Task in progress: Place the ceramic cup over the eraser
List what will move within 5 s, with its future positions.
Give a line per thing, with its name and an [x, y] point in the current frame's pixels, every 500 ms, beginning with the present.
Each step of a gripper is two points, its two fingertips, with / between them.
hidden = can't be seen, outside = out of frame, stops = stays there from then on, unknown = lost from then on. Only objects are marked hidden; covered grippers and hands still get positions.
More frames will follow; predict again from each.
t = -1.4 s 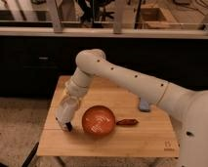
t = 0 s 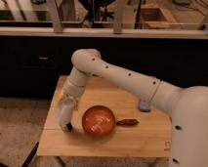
white ceramic cup: [65, 113] [64, 113] [63, 114] [64, 115] [63, 116] [61, 119] [60, 119] [60, 119] [59, 119] [58, 119] [57, 119]
black eraser: [69, 126] [69, 126] [69, 126] [69, 126] [69, 126] [68, 126] [67, 126] [66, 126] [65, 126] stops
robot's right gripper: [66, 110]/[63, 109] [65, 110]/[62, 110] [64, 111]/[62, 111] [65, 113]/[62, 112] [65, 115]/[61, 114] [62, 117]/[60, 117] [60, 117]/[58, 117] [60, 118]/[57, 118] [60, 118]/[56, 118] [62, 118]/[51, 118] [59, 118]/[52, 118]

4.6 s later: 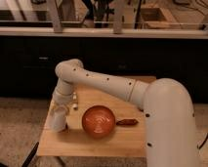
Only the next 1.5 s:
robot's right gripper: [61, 117]/[51, 118] [59, 118]/[52, 118] [61, 118]/[48, 119] [64, 118]/[42, 120]

